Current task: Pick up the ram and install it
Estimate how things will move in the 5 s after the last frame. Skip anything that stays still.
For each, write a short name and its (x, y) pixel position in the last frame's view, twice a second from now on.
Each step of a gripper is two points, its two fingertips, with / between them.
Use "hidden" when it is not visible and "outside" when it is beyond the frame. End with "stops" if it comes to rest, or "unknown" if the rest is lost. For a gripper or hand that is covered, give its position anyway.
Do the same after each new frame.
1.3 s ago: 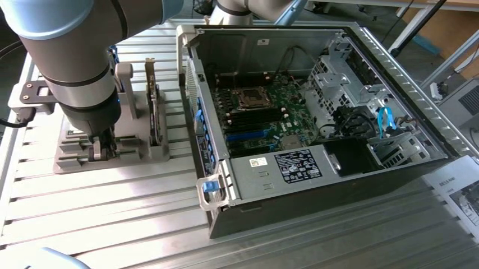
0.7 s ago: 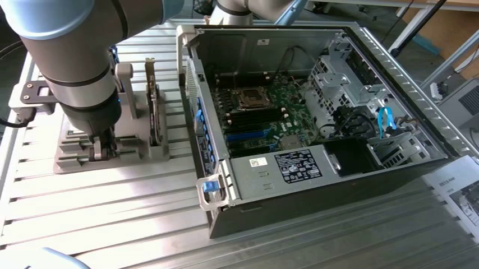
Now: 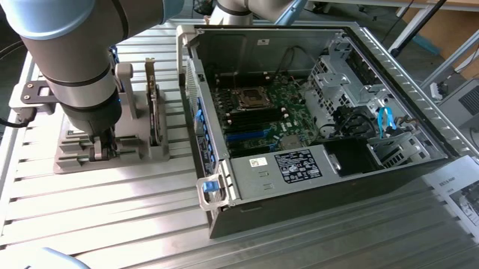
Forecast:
green RAM stick: (98, 157) (98, 157) (98, 157) (98, 157) (98, 157) (97, 155) (96, 154) (96, 152) (95, 150) (93, 147) (92, 145)
gripper: (109, 152)/(109, 158) (109, 152)/(109, 158) (109, 154)/(109, 155) (109, 155)/(109, 155) (109, 154)/(109, 155) (109, 153)/(109, 154) (108, 152)/(108, 153) (107, 150)/(107, 151) (107, 148)/(107, 149) (105, 145)/(105, 146) (104, 142)/(104, 143)

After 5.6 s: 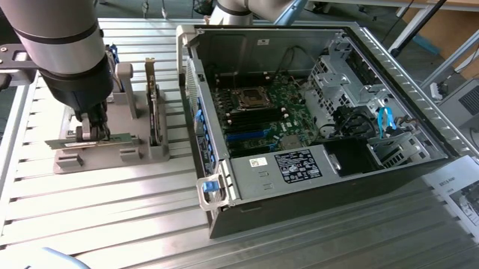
green RAM stick: (89, 141) (87, 138) (85, 136) (83, 133) (81, 130) (79, 127) (77, 123) (76, 120) (73, 117) (71, 113) (68, 108)
gripper: (102, 138)/(102, 139) (101, 135)/(101, 136) (100, 132)/(100, 133) (98, 128)/(98, 129) (97, 125)/(97, 126) (95, 122)/(95, 123) (94, 118)/(94, 119) (92, 115)/(92, 116) (91, 111)/(91, 112) (89, 107)/(89, 108) (87, 101)/(87, 102)

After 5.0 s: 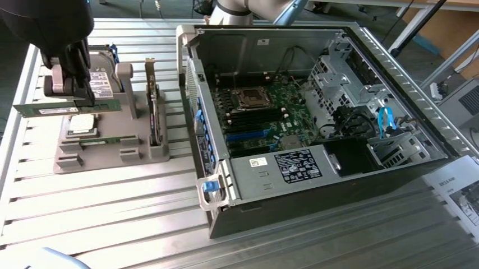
green RAM stick: (68, 108) (66, 105) (63, 102) (61, 99) (59, 96) (57, 94) (57, 92) (57, 92) (64, 92) (72, 91) (80, 90)
gripper: (87, 101)/(87, 102) (85, 98)/(85, 99) (84, 95)/(84, 96) (83, 92)/(82, 92) (81, 88)/(81, 89) (80, 86)/(80, 87) (79, 84)/(79, 85) (79, 84)/(79, 85) (85, 83)/(84, 84) (91, 83)/(91, 84) (99, 83)/(99, 84)

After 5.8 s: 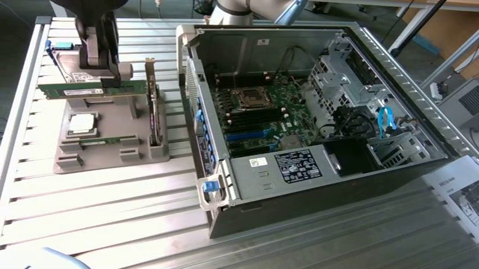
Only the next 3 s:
green RAM stick: (93, 90) (101, 89) (108, 89) (116, 88) (123, 88) (131, 87) (138, 87)
gripper: (112, 82)/(112, 83) (120, 81)/(120, 82) (127, 81)/(127, 82) (134, 81)/(134, 82) (142, 80)/(142, 81) (149, 80)/(149, 81) (156, 79)/(156, 80)

